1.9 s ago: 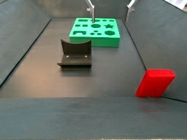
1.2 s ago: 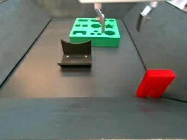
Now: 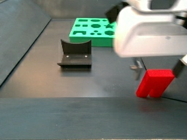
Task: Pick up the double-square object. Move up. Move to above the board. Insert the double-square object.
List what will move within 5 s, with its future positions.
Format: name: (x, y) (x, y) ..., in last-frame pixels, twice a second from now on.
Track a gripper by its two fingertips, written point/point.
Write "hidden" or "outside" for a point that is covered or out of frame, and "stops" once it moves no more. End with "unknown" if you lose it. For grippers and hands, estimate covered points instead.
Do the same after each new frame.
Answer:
red double-square peg: (155, 83) (155, 83) (155, 82) (156, 82) (157, 81) (156, 81) (156, 79) (158, 76) (166, 69) (180, 58) hidden
gripper: (140, 78)/(174, 76) (153, 80)/(185, 79) (146, 84)/(177, 84) (152, 81)/(184, 83) (146, 78)/(178, 80) (152, 78)/(166, 79) (151, 77)/(165, 78) (153, 73)/(167, 74) (162, 63)/(178, 64) (181, 49)/outside outside

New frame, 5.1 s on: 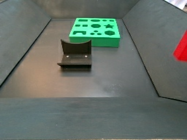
red double-square peg: hidden (170, 3) (152, 2) hidden hidden hidden hidden hidden hidden (89, 2) (85, 6)
gripper: outside outside outside outside outside outside outside outside outside outside (81, 1)/(89, 1)

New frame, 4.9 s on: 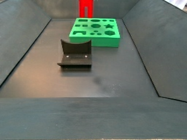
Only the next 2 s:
red double-square peg: (86, 6) (81, 9) (77, 13) (80, 14) (82, 15)
gripper: outside (77, 4)/(84, 4) (73, 8)/(81, 8) (75, 10)/(83, 10) (78, 13)/(86, 13)

